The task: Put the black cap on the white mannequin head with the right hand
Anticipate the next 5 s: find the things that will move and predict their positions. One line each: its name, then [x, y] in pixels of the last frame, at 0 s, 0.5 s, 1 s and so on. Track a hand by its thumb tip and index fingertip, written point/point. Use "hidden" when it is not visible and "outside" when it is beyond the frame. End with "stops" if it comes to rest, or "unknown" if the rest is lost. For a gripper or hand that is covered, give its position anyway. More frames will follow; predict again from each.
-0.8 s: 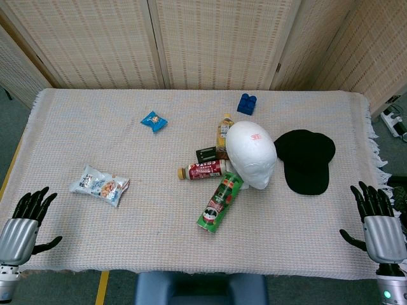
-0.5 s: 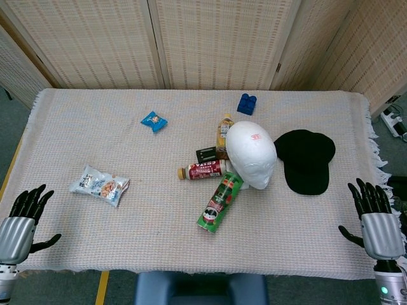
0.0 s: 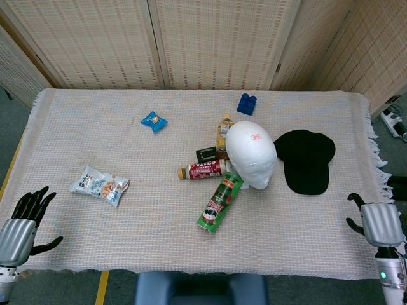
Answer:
black baseball cap: [305, 159] [305, 159] [305, 159] [305, 158] [306, 158] [305, 156] [304, 152] [303, 148] [306, 142] [311, 136] [319, 118]
left hand: [62, 238]/[55, 193] [62, 235]/[54, 191] [61, 234]/[53, 190] [59, 232]/[52, 190] [56, 230]/[48, 189] [55, 229]/[47, 189] [53, 227]/[43, 187] stops
right hand: [347, 219]/[348, 199] [332, 211]/[336, 194] [318, 202]/[325, 190] [309, 194]/[320, 187] [308, 192]/[317, 184] [307, 189]/[316, 181] [309, 184]/[314, 175] [311, 178]/[315, 171] [322, 165]/[325, 159] [338, 149]/[338, 144] [346, 125]/[348, 119]

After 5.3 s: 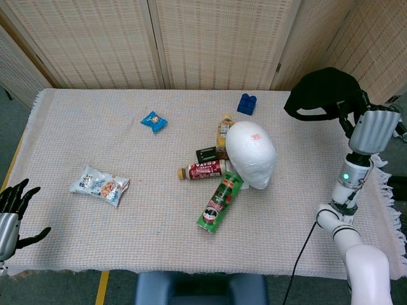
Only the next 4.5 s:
black baseball cap: [323, 94] [266, 77] [245, 98] [247, 125] [254, 145] [255, 153] [258, 158] stops
right hand: [343, 105]/[347, 97] [294, 86]/[296, 79] [271, 105]/[272, 100] [271, 137]/[272, 132] [279, 163]/[279, 159] [279, 180]/[281, 175] [282, 191]/[283, 184] [287, 201]/[298, 176] [321, 208]/[336, 179] [366, 226]/[394, 184]

